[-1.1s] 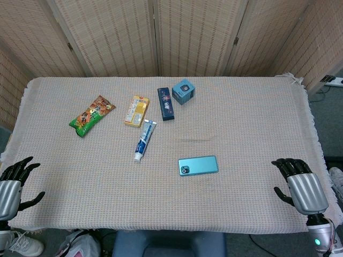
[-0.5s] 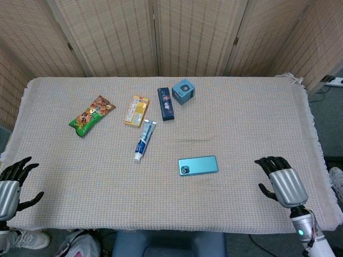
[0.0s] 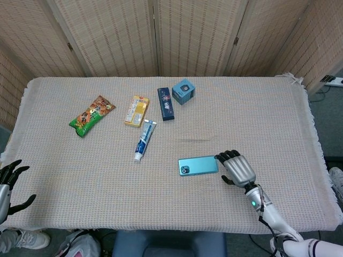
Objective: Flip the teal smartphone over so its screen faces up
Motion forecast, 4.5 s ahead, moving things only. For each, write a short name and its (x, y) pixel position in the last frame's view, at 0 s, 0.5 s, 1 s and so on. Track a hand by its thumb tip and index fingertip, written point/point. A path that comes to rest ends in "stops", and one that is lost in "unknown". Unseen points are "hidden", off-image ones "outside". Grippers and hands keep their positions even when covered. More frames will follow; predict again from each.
teal smartphone: (198, 166) (198, 166) (198, 166) (197, 165) (197, 165) (196, 165) (196, 161) (195, 155) (193, 152) (193, 152)
left robot hand: (35, 195)/(29, 167) (32, 197)/(26, 169) (31, 198)/(24, 169) (29, 198)/(21, 170) (28, 198)/(20, 170) (27, 198)/(19, 170) (27, 197)/(19, 169) (27, 197)/(19, 169) (29, 196)/(21, 167) (32, 194)/(25, 165)
right robot hand: (222, 176)/(215, 157) (211, 174)/(203, 156) (207, 175)/(199, 157) (205, 173)/(198, 157) (205, 173)/(197, 156) (205, 172)/(198, 159) (204, 165)/(199, 157) (204, 157)/(197, 146) (219, 155)/(210, 138) (241, 157)/(233, 138)

